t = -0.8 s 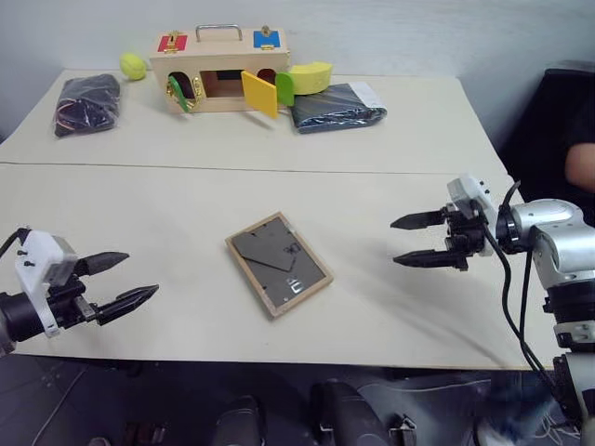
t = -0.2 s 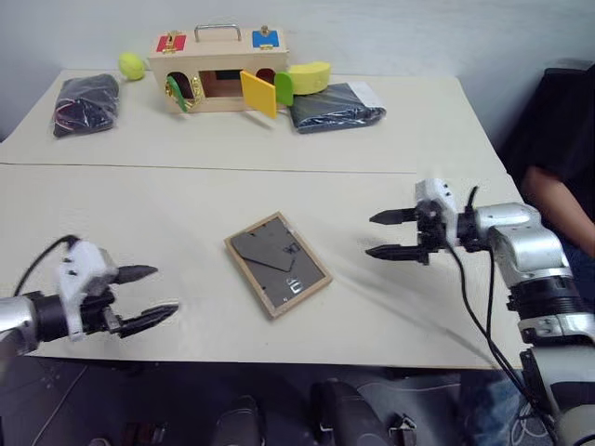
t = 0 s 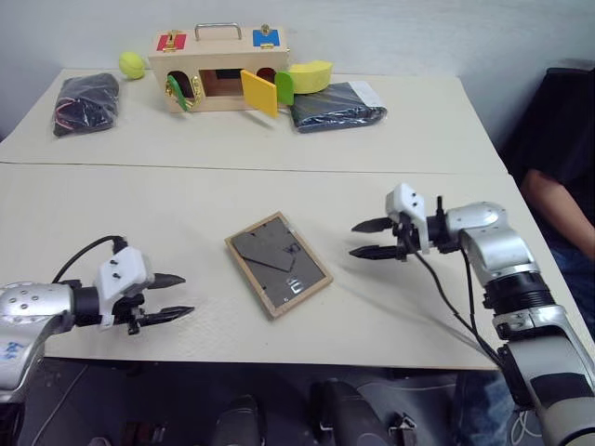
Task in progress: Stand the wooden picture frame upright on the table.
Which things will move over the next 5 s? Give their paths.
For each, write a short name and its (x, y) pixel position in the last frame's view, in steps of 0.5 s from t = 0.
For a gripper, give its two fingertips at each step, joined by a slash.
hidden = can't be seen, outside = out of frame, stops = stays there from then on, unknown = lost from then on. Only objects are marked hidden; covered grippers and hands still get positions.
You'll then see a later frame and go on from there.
wooden picture frame: (279, 264) (279, 264) (278, 263) (281, 258) (284, 253) (288, 245) (295, 235) (291, 233) (282, 236) (274, 233) (276, 192)
left gripper: (186, 281)/(195, 308) (233, 264)/(235, 269) (219, 261)/(224, 269) (254, 271)/(258, 273) (289, 281)/(293, 276) (287, 276)/(291, 271) (289, 270)/(293, 265) (281, 269)/(284, 265) (259, 266)/(264, 265) (200, 243)/(210, 254) (177, 244)/(195, 282)
right gripper: (351, 230)/(349, 253) (324, 265)/(325, 269) (326, 275)/(327, 279) (322, 280)/(324, 284) (318, 285)/(320, 289) (311, 261)/(306, 283) (305, 230)/(292, 276) (317, 212)/(310, 259) (318, 203)/(321, 237) (305, 204)/(306, 228) (297, 215)/(296, 230)

